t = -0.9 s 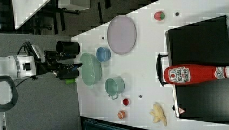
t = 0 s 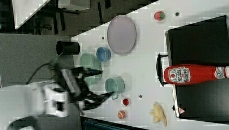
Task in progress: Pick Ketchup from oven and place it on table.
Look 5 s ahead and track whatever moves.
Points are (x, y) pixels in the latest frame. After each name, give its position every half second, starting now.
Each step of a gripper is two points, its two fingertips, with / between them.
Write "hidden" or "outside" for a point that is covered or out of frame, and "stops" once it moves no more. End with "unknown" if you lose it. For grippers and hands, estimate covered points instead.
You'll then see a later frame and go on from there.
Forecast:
red plush ketchup bottle: (195, 74) (195, 74) (195, 74) (191, 73) (148, 60) (106, 47) (104, 53) (122, 64) (144, 71) (142, 69) (140, 67)
black robot gripper: (103, 72)/(115, 93) (136, 68)/(146, 90) (168, 64)/(176, 87) (168, 66)/(172, 82) (134, 57)/(139, 70) (100, 48)/(107, 58) (100, 55)/(106, 63) (117, 65)/(123, 72) (140, 71)/(145, 79) (106, 63)/(115, 75) (72, 55)/(85, 71)

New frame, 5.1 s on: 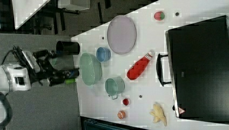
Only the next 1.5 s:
black robot gripper: (64, 53)/(78, 70) (79, 64)/(87, 81) (81, 64)/(88, 80) (75, 63)/(82, 80)

